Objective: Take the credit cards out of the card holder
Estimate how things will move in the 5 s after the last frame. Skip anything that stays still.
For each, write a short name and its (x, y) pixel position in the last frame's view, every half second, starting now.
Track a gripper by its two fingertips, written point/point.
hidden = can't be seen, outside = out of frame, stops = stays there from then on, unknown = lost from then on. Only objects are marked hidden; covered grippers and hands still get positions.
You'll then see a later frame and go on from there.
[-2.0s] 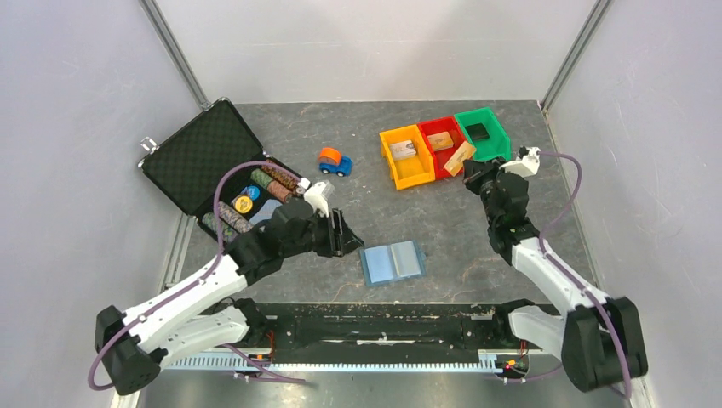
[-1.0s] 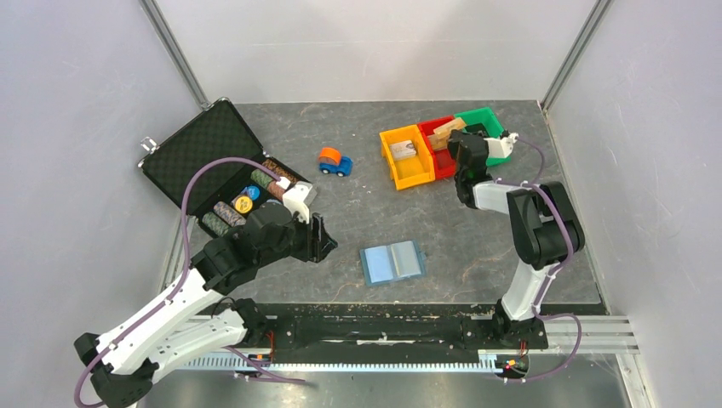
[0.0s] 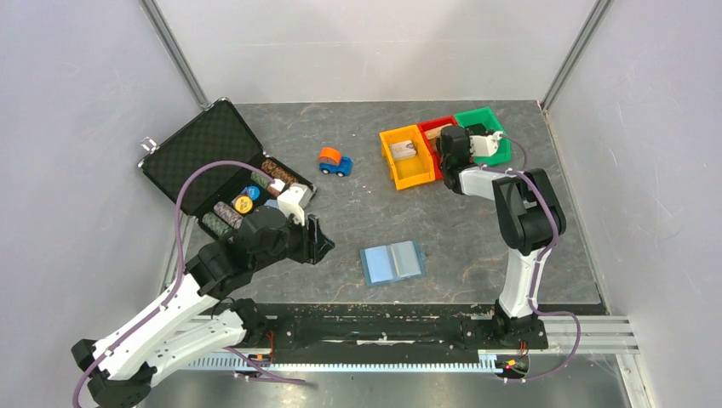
tan credit card: (440, 133) (441, 138) (442, 142) (443, 145) stops
robot's left gripper: (319, 238)/(333, 243) (318, 237)/(332, 242) (316, 236)/(331, 241) (315, 235)/(329, 240) (312, 234)/(328, 239) (311, 233)/(327, 237) stops
robot's right gripper: (446, 134)/(446, 134) (445, 135)/(445, 135) (440, 134)/(440, 135) (439, 131)/(441, 135) (454, 125)/(458, 129) (451, 131)/(456, 132) (452, 150)/(453, 150) (451, 157)/(451, 157) (449, 155)/(449, 155) (446, 152)/(446, 152) (442, 151)/(442, 151)

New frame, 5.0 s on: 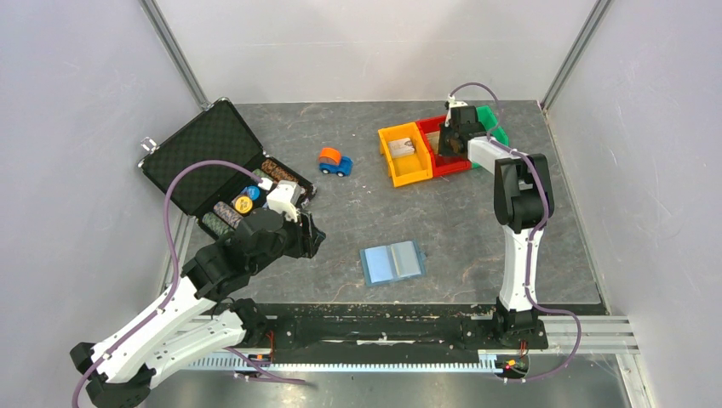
robot's right gripper: (442, 151)/(442, 151) (441, 150)/(441, 150) (441, 149)/(441, 149) (442, 144)/(442, 144) (441, 141)/(441, 141) (440, 138)/(440, 138) (440, 136)/(440, 136) (440, 136)/(440, 136) (440, 131)/(440, 131) (450, 135)/(450, 135) (449, 154)/(449, 154)

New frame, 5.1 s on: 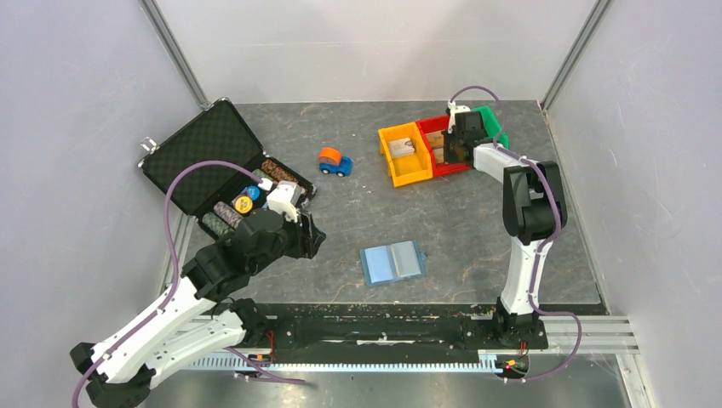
robot's left gripper: (306, 230)/(324, 234) (309, 232)/(327, 236) (344, 246)/(357, 249) (368, 255)/(375, 256) (376, 261)/(380, 261) (375, 262)/(380, 261) (375, 263)/(379, 262) (368, 265)/(376, 264) (356, 255)/(366, 253) (363, 254)/(373, 253) (376, 258)/(384, 257)
robot's right gripper: (449, 156)/(449, 156) (449, 155)/(449, 155) (425, 184)/(430, 183) (404, 258)/(411, 256) (405, 257)/(414, 254) (405, 260)/(414, 257) (399, 259)/(406, 257) (388, 263)/(393, 261) (375, 267)/(382, 264) (386, 256)/(392, 252) (402, 250)/(410, 248)

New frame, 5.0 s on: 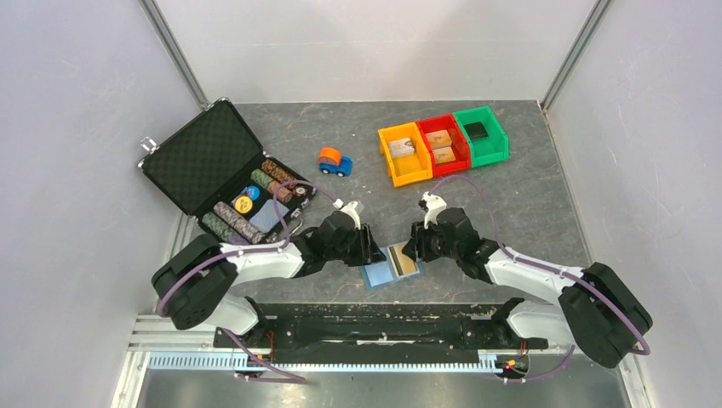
robot's left gripper: (376, 258)/(385, 257) (383, 258)/(392, 257) (389, 259)/(394, 258) (388, 261)/(393, 260) (385, 261)/(391, 260) (387, 262)/(393, 261) (389, 263)/(392, 263) (392, 262)/(392, 262) (390, 262)/(390, 262) (390, 260)/(390, 260) (383, 257)/(383, 257)
robot's right gripper: (403, 250)/(410, 248) (403, 255)/(409, 253) (404, 255)/(408, 254) (406, 259)/(409, 258) (407, 260)/(411, 259) (405, 260)/(407, 260) (406, 261)/(408, 261) (408, 262)/(409, 262) (411, 264)/(411, 264) (405, 260)/(407, 260) (405, 259)/(406, 259)

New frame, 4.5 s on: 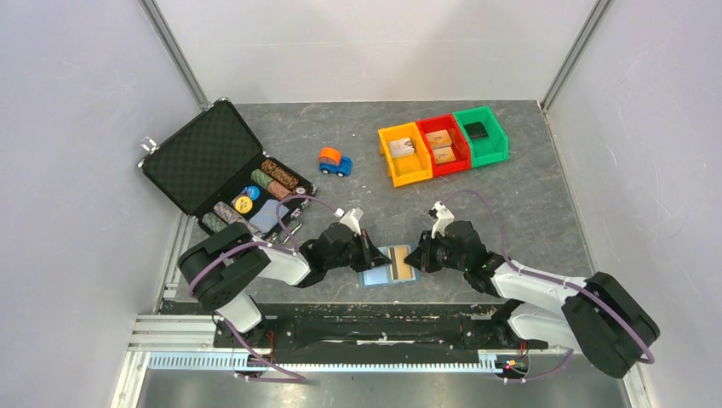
gold credit card with black stripe: (399, 264) (395, 262) (390, 260) (385, 260) (380, 258) (378, 250) (377, 245) (376, 241) (374, 251) (372, 266) (371, 266)
robot's left gripper: (390, 260)/(390, 260) (382, 257)/(382, 257) (379, 258)/(379, 258) (371, 256)/(371, 256) (371, 256)/(371, 256) (371, 244)/(371, 244) (371, 245)/(371, 245) (360, 241)/(368, 237) (352, 236)/(362, 246) (362, 258)/(366, 271) (366, 259)/(366, 259)
robot's right gripper: (405, 260)/(407, 260) (405, 259)/(407, 259) (406, 259)/(408, 258) (407, 257)/(411, 256) (392, 252)/(397, 242) (384, 275)/(388, 256) (382, 258)/(384, 251) (386, 252)/(386, 252) (380, 249)/(380, 249) (375, 264)/(375, 264) (382, 254)/(387, 239)

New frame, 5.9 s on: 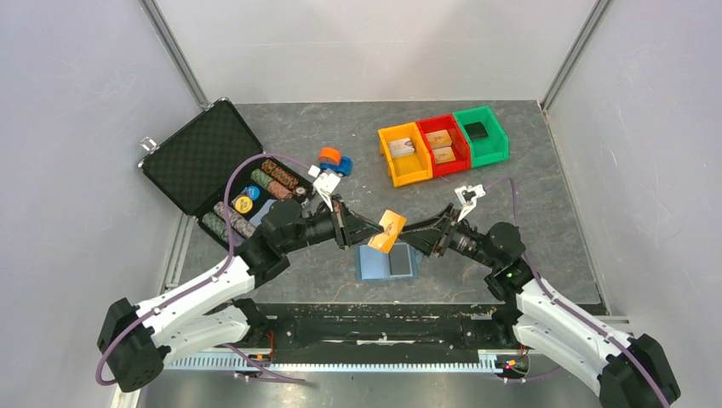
gold credit card with black stripe: (387, 231) (390, 230) (392, 229) (419, 171) (443, 126) (441, 133) (438, 131) stops
robot's left gripper: (383, 228)/(383, 228) (386, 238)/(386, 238) (376, 232)/(387, 240) (332, 219)/(356, 233) (292, 217)/(323, 227) stops
robot's right gripper: (399, 233)/(403, 227) (401, 233)/(402, 228) (404, 226)/(404, 226) (445, 152)/(445, 152) (454, 121)/(454, 121) (451, 132)/(451, 132) (447, 127)/(447, 127) (441, 127)/(443, 128) stops

